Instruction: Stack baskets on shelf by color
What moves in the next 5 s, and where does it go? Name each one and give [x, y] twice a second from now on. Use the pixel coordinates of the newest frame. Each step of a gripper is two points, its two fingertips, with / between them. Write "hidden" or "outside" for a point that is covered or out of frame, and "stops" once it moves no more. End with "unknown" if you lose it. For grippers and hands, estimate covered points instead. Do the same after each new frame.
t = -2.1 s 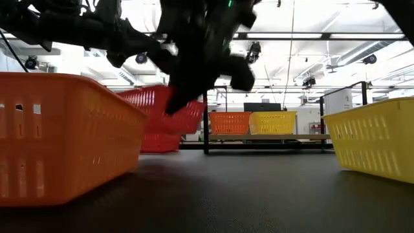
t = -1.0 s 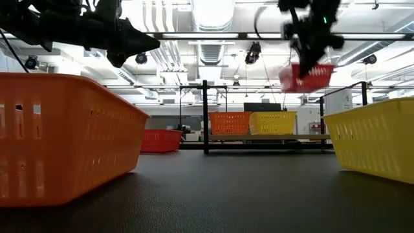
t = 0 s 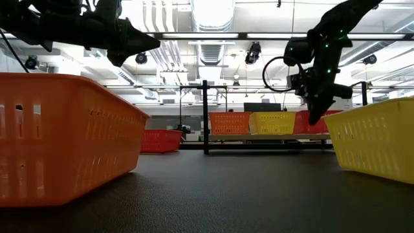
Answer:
yellow plastic basket: hidden hidden hidden hidden hidden hidden hidden hidden [310, 50] [270, 75] [268, 98]
left gripper: [160, 45]/[158, 43] [160, 45]/[158, 43] [160, 46]/[159, 44] [163, 52]/[161, 49] [165, 56]/[164, 54] [165, 56]/[163, 54] [164, 56]/[163, 54] [165, 54]/[163, 52] [165, 50]/[164, 48] stops
right gripper: [312, 126]/[312, 123] [316, 127]/[314, 122] [323, 91]/[310, 92] [345, 71]/[318, 68] [374, 87]/[349, 74] [388, 108]/[369, 98] [402, 129]/[388, 123] [364, 94]/[361, 90] [306, 36]/[306, 33] [265, 69]/[265, 67] [263, 95]/[263, 92]

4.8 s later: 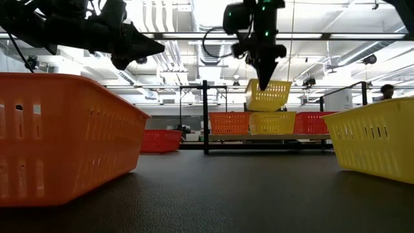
yellow plastic basket: [268, 95] [267, 103] [268, 107] [269, 112] [271, 120] stops
left gripper: [165, 49]/[164, 47] [164, 50]/[163, 47] [164, 50]/[163, 47] [164, 49]/[163, 47] [164, 49]/[163, 47] [164, 49]/[163, 47] [164, 49]/[163, 47] [166, 56]/[165, 54] [168, 63]/[167, 61] [158, 83]/[161, 81] [140, 112]/[150, 111]
right gripper: [263, 91]/[263, 89] [263, 100]/[263, 97] [263, 104]/[262, 101] [260, 103]/[259, 101] [251, 99]/[250, 96] [233, 110]/[232, 108] [244, 118]/[242, 116] [259, 91]/[256, 80] [274, 63]/[271, 44] [284, 50]/[280, 28] [289, 47]/[286, 25]

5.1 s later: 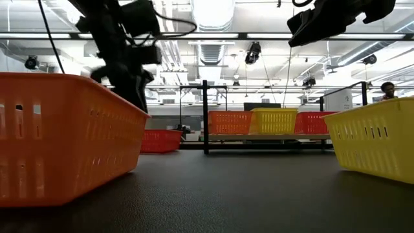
red plastic basket: [157, 140] [157, 140] [146, 141] [168, 125] [181, 131] [183, 141] [184, 141] [184, 141] [185, 140] [193, 122] [228, 71]
left gripper: [136, 118]/[148, 116] [140, 140]/[148, 135] [149, 140]/[150, 138] [172, 118]/[174, 116] [187, 114]/[190, 109] [186, 96]/[189, 92] [183, 50]/[185, 46] [174, 29]/[177, 25] [165, 31]/[167, 26] [166, 26]/[168, 21] [168, 20]/[171, 16]
right gripper: [290, 47]/[287, 24] [291, 49]/[287, 24] [294, 56]/[288, 27] [294, 60]/[289, 34] [295, 68]/[292, 47] [280, 66]/[279, 55] [241, 68]/[239, 63] [203, 101]/[202, 96] [181, 140]/[181, 135] [194, 120]/[195, 117] [239, 61]/[239, 58]

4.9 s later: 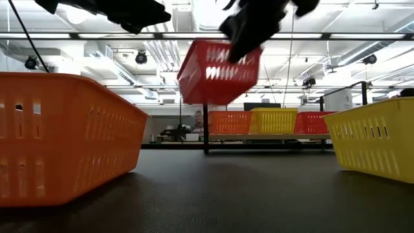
red plastic basket: [219, 72] [263, 63] [295, 81] [308, 100] [311, 106] [316, 114] [317, 120] [313, 118] [312, 119] [316, 121] [317, 121]
right gripper: [230, 63]/[230, 60] [272, 56]/[272, 53] [299, 78]/[300, 75] [313, 99]/[313, 96] [318, 105]/[318, 103] [322, 108]/[319, 104] [312, 97]/[310, 94] [331, 112]/[331, 109] [338, 116]/[337, 113] [332, 114]/[330, 111] [325, 108]/[325, 105]

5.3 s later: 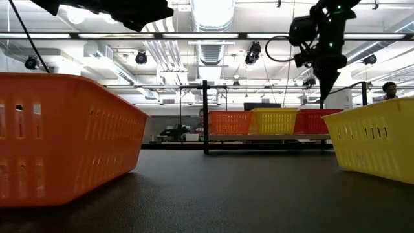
red plastic basket: hidden hidden hidden hidden hidden hidden hidden [160, 128] [189, 135] [190, 141] [190, 141]
left gripper: [171, 16]/[173, 11] [173, 18]/[175, 13] [176, 12]/[178, 8] [153, 53]/[159, 48] [109, 119]/[120, 114] [74, 134]/[86, 130] [97, 130]/[99, 127] [155, 121]/[157, 119] [183, 121]/[187, 117] [188, 86]/[191, 82] [188, 44]/[191, 40]
right gripper: [322, 104]/[322, 102] [309, 79]/[307, 66] [316, 58]/[299, 35] [323, 45]/[305, 27] [323, 41]/[315, 29] [320, 39]/[316, 28] [318, 38]/[315, 28] [315, 36]/[311, 21] [310, 36]/[308, 17] [283, 41]/[282, 29] [241, 60]/[240, 55]

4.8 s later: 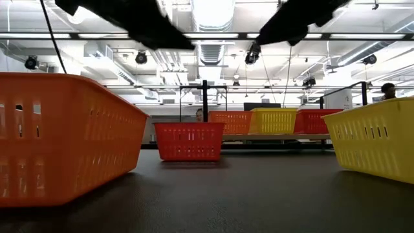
left gripper: [192, 50]/[195, 47] [183, 34]/[185, 30] [175, 22]/[177, 17] stops
right gripper: [257, 45]/[256, 40] [218, 82]/[215, 78] [186, 110]/[182, 107] [187, 106]/[183, 102] [187, 102]/[183, 98] [180, 113]/[176, 107] [178, 126]/[175, 121] [186, 128]/[183, 124] [185, 101]/[182, 96] [184, 130]/[181, 126] [192, 146]/[191, 142]

